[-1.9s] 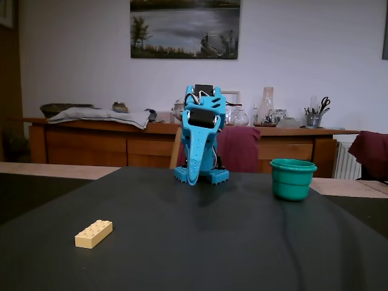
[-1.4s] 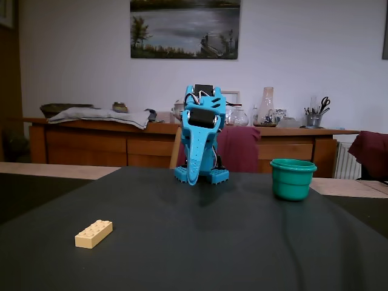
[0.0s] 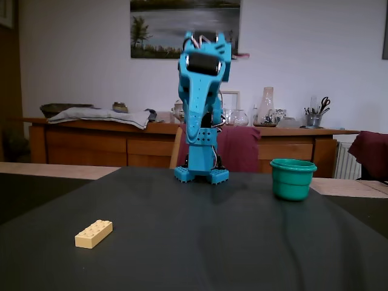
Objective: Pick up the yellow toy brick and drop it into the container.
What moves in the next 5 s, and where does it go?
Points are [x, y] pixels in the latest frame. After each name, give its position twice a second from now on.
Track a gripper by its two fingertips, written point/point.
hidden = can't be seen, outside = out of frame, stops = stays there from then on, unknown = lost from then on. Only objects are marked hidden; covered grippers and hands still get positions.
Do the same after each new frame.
gripper: [192, 138]/[192, 138] [178, 175]/[178, 175] [113, 169]/[113, 169] [94, 196]/[94, 196] [99, 202]/[121, 208] [86, 200]/[115, 208] [80, 217]/[108, 226] [81, 230]/[109, 239] [65, 229]/[93, 239] [66, 229]/[94, 239] [68, 229]/[96, 239]

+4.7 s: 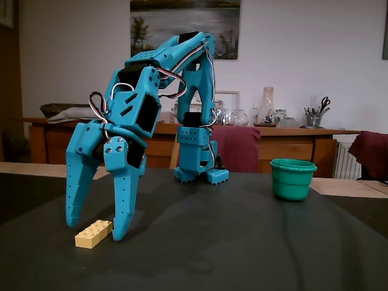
yellow toy brick: [94, 234] [93, 234] [93, 234] [119, 207] [201, 166] [296, 126] [304, 119] [289, 140] [292, 147] hidden hidden
gripper: [68, 229]/[96, 239] [75, 237]/[95, 244] [74, 240]/[87, 244] [77, 237]/[83, 240] [224, 142]/[233, 142] [295, 132]/[301, 132] [296, 125]/[301, 124] [288, 141]/[293, 141] [289, 151]/[294, 150] [289, 152]/[301, 150] [265, 105]/[266, 105]

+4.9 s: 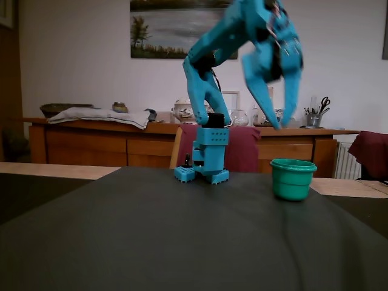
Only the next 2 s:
gripper: [283, 129]/[283, 129] [177, 8]/[177, 8] [187, 85]/[187, 85] [184, 174]/[184, 174] [184, 175]/[184, 175]

